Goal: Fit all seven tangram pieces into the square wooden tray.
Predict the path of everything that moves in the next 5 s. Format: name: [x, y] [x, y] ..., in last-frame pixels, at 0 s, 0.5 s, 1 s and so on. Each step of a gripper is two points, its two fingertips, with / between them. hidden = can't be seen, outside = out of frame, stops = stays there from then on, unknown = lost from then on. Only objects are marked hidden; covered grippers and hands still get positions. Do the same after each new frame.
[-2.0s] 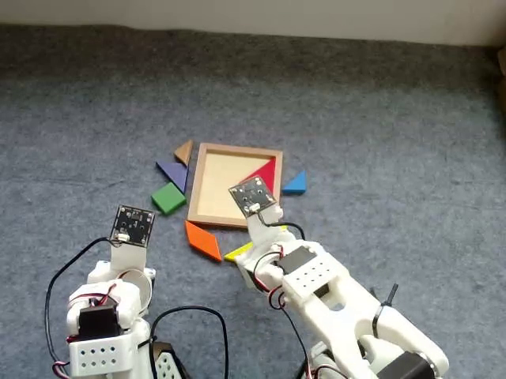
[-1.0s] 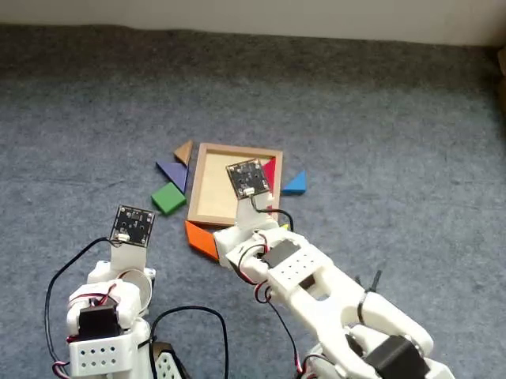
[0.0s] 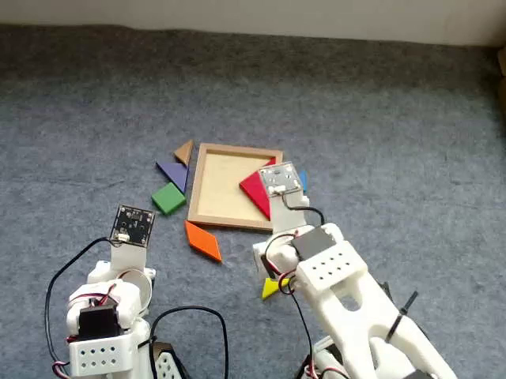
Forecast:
yellow large triangle: [282, 266] [282, 266] [284, 266] [286, 265] [265, 287] [244, 309] [244, 309] [244, 309] [245, 304] [246, 293] [247, 282]
right gripper: [269, 265]/[296, 259] [270, 261]/[300, 266] [272, 261]/[299, 266] [274, 261]/[300, 266] [272, 259]/[300, 258] [270, 257]/[299, 249] [247, 294]/[276, 282] [238, 321]/[263, 306] [246, 306]/[272, 295] [257, 282]/[280, 275] [267, 259]/[289, 254]

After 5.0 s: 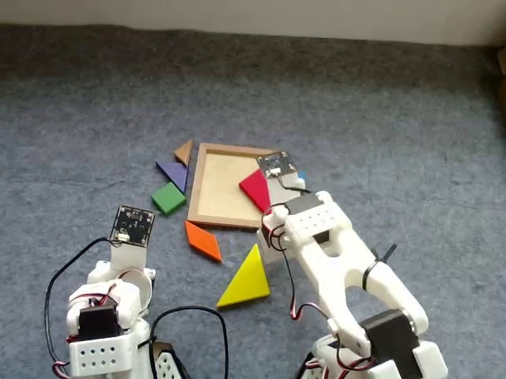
yellow large triangle: [247, 282] [244, 281] [240, 279] [253, 274] [292, 267] [301, 265] stops
right gripper: [267, 259]/[289, 254] [241, 265]/[266, 264] [229, 270]/[255, 271] [242, 265]/[268, 266] [284, 258]/[308, 257] [290, 256]/[318, 261] [282, 256]/[312, 268] [285, 256]/[312, 268] [288, 257]/[309, 268] [289, 256]/[310, 268] [292, 253]/[312, 264]

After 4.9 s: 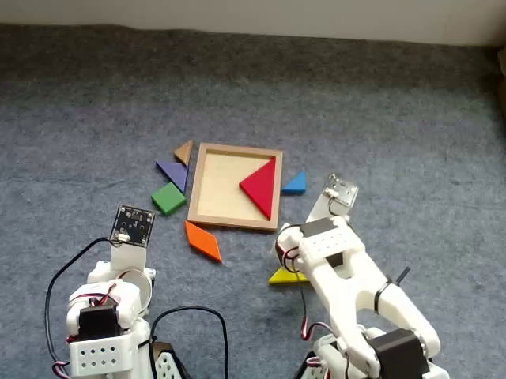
yellow large triangle: [303, 264] [298, 254] [294, 235] [276, 209] [247, 205] [240, 209] [238, 201] [239, 198] [238, 196] [236, 195] [232, 200]
right gripper: [293, 255]/[312, 267] [287, 247]/[309, 254] [282, 231]/[305, 233] [266, 214]/[285, 205] [241, 217]/[253, 198] [236, 221]/[243, 200] [234, 213]/[240, 192] [235, 211]/[242, 185] [246, 214]/[254, 196] [245, 197]/[254, 189] [247, 206]/[253, 199]

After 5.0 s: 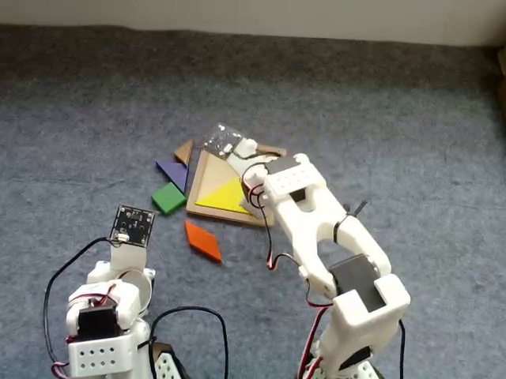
orange parallelogram: [203, 241] [203, 241] [203, 241] [203, 241] [203, 241] [203, 241] [203, 241] [203, 241] [204, 241] [205, 239] [205, 230]
left gripper: [129, 283]/[137, 283] [129, 283]/[137, 283] [129, 283]/[137, 283] [129, 283]/[137, 283] [121, 266]/[131, 268] [107, 234]/[131, 247] [127, 229]/[152, 259] [169, 228]/[181, 266] [190, 226]/[199, 259] [198, 228]/[203, 251] [201, 222]/[208, 242]
right gripper: [247, 206]/[253, 199] [246, 204]/[252, 197] [281, 201]/[291, 198] [310, 204]/[321, 203] [328, 206]/[338, 206] [333, 205]/[344, 205] stops

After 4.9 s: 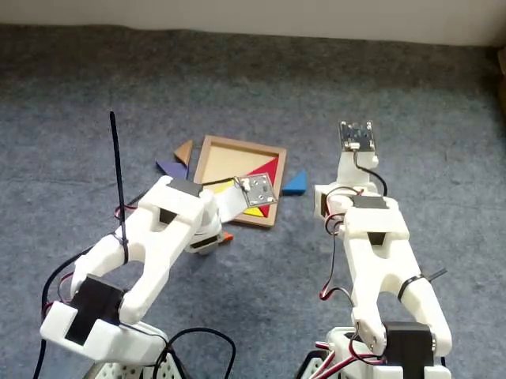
orange parallelogram: [206, 236] [204, 203] [209, 177] [211, 171] [212, 175] [211, 180] stops
left gripper: [202, 228]/[207, 249] [198, 198]/[212, 213] [201, 175]/[219, 183] [202, 170]/[222, 175] [203, 173]/[224, 179] [203, 176]/[223, 182] [203, 177]/[226, 182] [203, 177]/[223, 181] [202, 180]/[213, 183] [201, 187]/[211, 190] [176, 188]/[186, 190]

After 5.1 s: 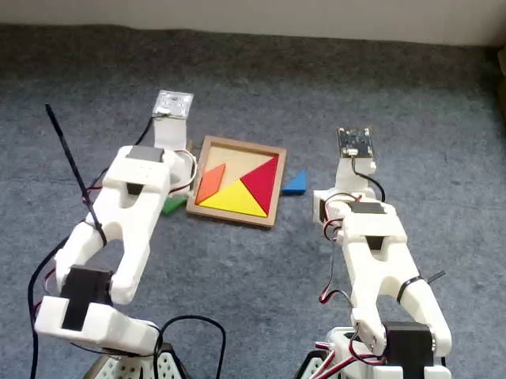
purple triangle: hidden [176, 174] [176, 174] [175, 173] [173, 172] [172, 168] [171, 160] [169, 155] [169, 154] [166, 152] [172, 150]
brown small triangle: [184, 152] [184, 152] [185, 151] [186, 149] [187, 149] [190, 148] [192, 146] [195, 145] [197, 141] stops
left gripper: [169, 188]/[180, 190] [160, 178]/[180, 180] [157, 171]/[185, 171] [157, 170]/[188, 170] [157, 172]/[187, 173] [160, 169]/[187, 172] [157, 167]/[183, 168] [153, 156]/[183, 154] [156, 150]/[186, 149] [157, 146]/[185, 146] [168, 146]/[192, 150]

